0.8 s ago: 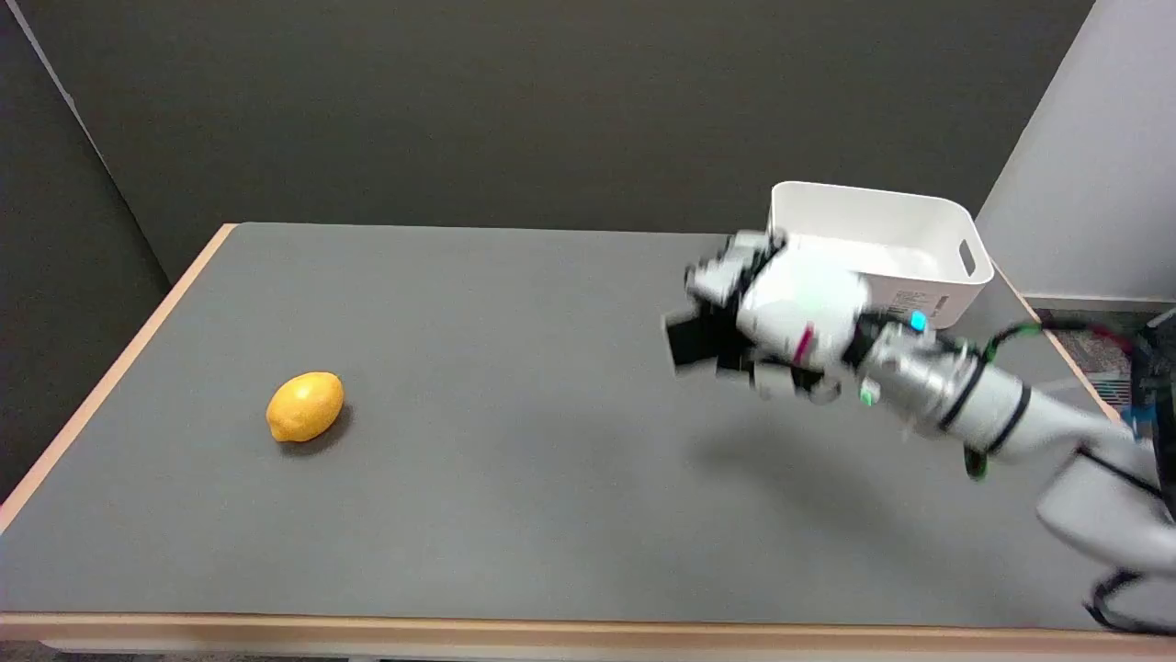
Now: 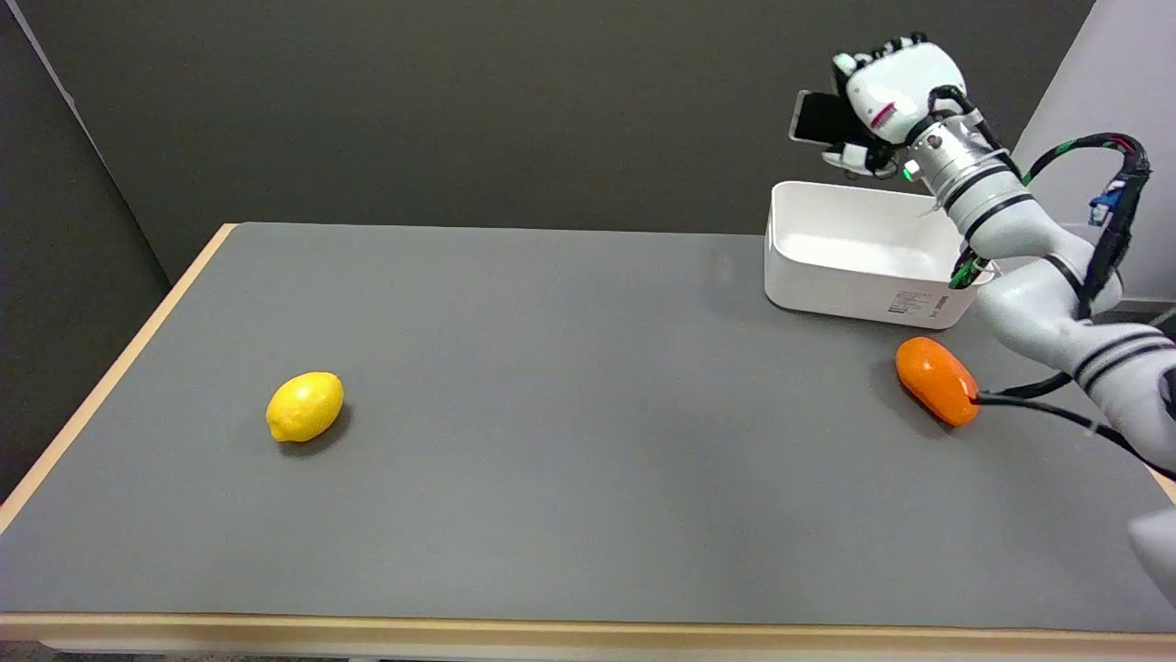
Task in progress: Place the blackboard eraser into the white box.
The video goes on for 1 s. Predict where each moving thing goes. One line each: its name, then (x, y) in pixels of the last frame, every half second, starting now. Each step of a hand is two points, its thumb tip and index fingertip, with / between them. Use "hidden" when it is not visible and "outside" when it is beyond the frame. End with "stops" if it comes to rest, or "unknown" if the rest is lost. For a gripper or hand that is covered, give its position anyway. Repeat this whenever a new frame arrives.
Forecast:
black and white blackboard eraser: (832, 121) (843, 232) (842, 250)
white five-fingered robot hand: (829, 156)/(842, 66) (838, 208)/(873, 112) (842, 123)/(889, 31)

